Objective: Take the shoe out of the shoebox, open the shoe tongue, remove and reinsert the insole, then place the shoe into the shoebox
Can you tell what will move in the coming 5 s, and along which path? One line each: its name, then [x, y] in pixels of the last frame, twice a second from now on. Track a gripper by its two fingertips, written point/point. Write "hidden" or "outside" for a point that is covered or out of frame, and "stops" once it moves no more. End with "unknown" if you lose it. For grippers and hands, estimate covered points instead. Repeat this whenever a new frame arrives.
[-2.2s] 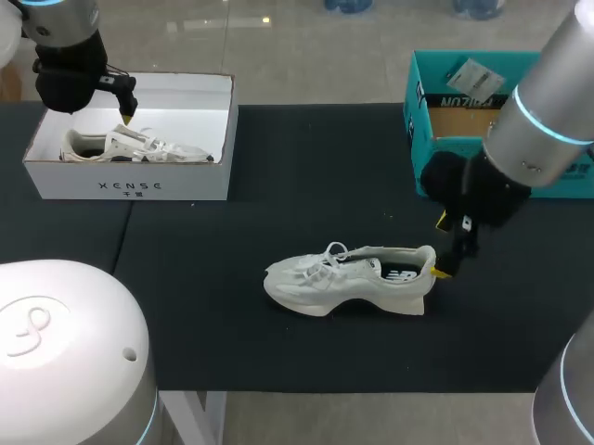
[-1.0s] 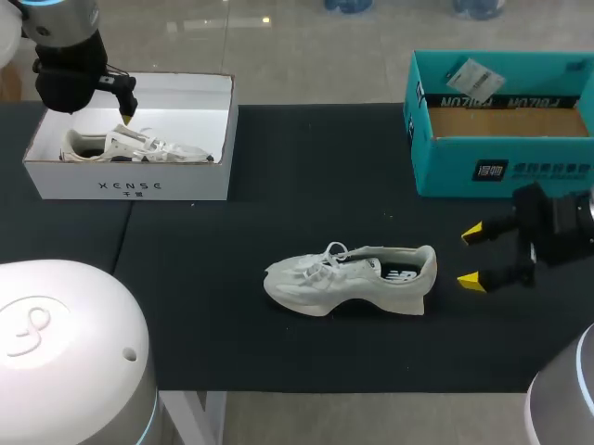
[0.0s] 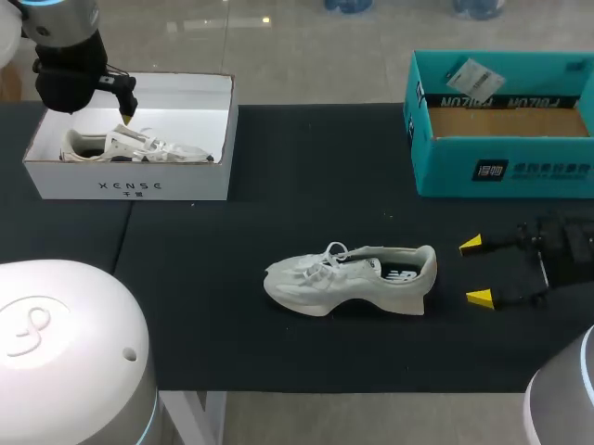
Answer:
robot's left gripper: [125, 121]/[76, 113] [125, 121]/[76, 113] [125, 121]/[76, 113] [125, 121]/[76, 113] [125, 121]/[76, 113] [125, 121]/[76, 113] [125, 121]/[76, 113] [125, 121]/[76, 113] [125, 121]/[76, 113] [149, 133]/[101, 124] [184, 177]/[129, 176]
robot's right gripper: [468, 299]/[461, 257] [464, 299]/[457, 262] [452, 309]/[448, 268] [456, 306]/[453, 264] [440, 302]/[437, 262] [429, 307]/[426, 267] [419, 307]/[415, 267] [412, 309]/[408, 270] stops

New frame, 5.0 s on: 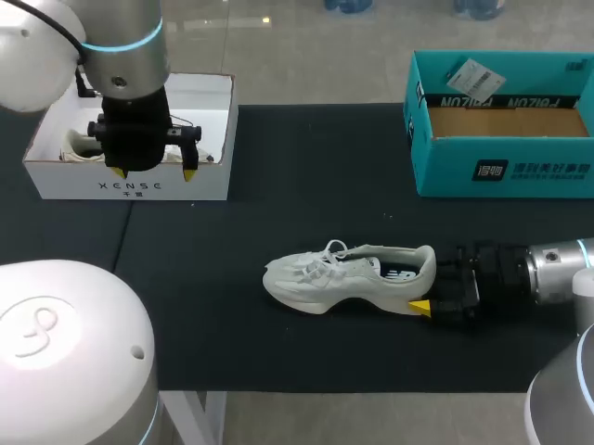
robot's left gripper: [184, 177]/[129, 176] [189, 175]/[135, 173] [218, 204]/[165, 220] [251, 221]/[214, 254] [248, 212]/[237, 253] [248, 231]/[265, 271] [274, 248]/[316, 274] [287, 260]/[341, 269] [287, 263]/[339, 274] [325, 261]/[377, 269] [345, 256]/[393, 262]

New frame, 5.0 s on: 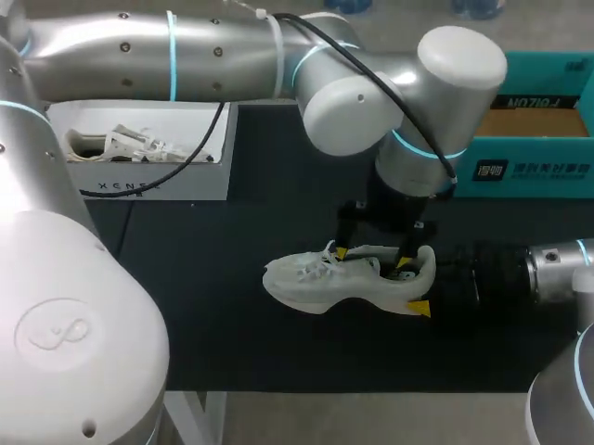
robot's left gripper: [345, 256]/[393, 262] [338, 262]/[382, 270] [344, 261]/[367, 265] [338, 251]/[338, 251] [325, 266]/[348, 266] [331, 268]/[335, 268] [311, 257]/[314, 257] [301, 264]/[302, 263] [305, 254]/[322, 253] [308, 237]/[360, 249] [323, 231]/[361, 264]

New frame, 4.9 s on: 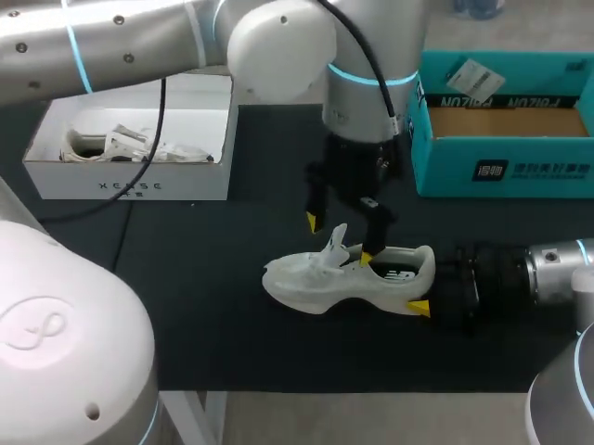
robot's left gripper: [321, 233]/[363, 262] [334, 221]/[355, 265] [345, 230]/[347, 247] [361, 246]/[361, 246] [381, 263]/[381, 263] [379, 279]/[379, 279] [373, 284]/[373, 284] [371, 278]/[370, 290] [374, 277]/[372, 292] [370, 286]/[370, 287] [371, 282]/[371, 282]

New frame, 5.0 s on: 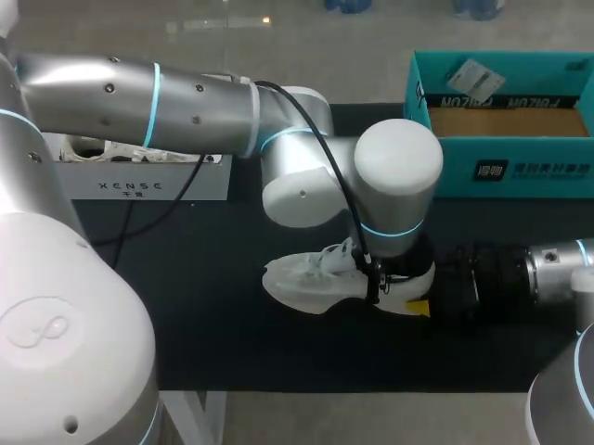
blue and black insole: [350, 280] [352, 273] [355, 258] [369, 267] [384, 276] [390, 277] [394, 276] [401, 241] [409, 198] [391, 165] [373, 133]
robot's left gripper: [371, 282]/[371, 282] [371, 271]/[371, 271] [362, 255]/[362, 255] [372, 274]/[372, 274] [396, 278]/[395, 279] [390, 269]/[389, 284] [395, 272]/[395, 283] [408, 272]/[408, 274] [412, 194]/[413, 195] [380, 133]/[381, 133] [372, 127]/[372, 127]

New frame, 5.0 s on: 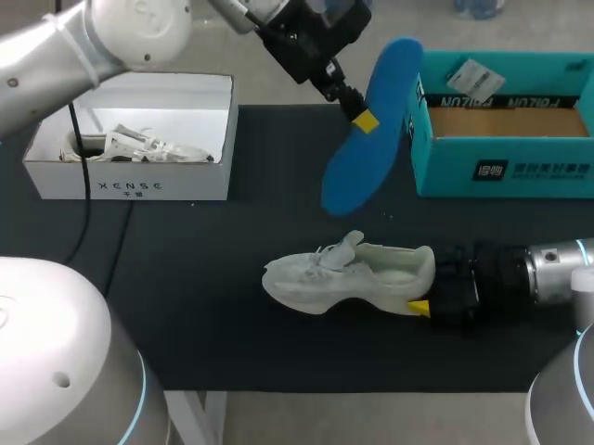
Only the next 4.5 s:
blue and black insole: [373, 133] [372, 119] [361, 110] [345, 94] [340, 76] stops
robot's left gripper: [372, 127]/[372, 127] [380, 100]/[380, 100] [364, 95]/[364, 95] [339, 76]/[339, 75] [341, 62]/[341, 62] stops
robot's right gripper: [409, 307]/[406, 272] [409, 307]/[406, 272] [409, 307]/[406, 272] [409, 307]/[406, 272] [409, 308]/[406, 272] [414, 309]/[410, 270] [450, 316]/[448, 276] [460, 290]/[462, 253] [447, 268]/[454, 232] [458, 271]/[465, 234]

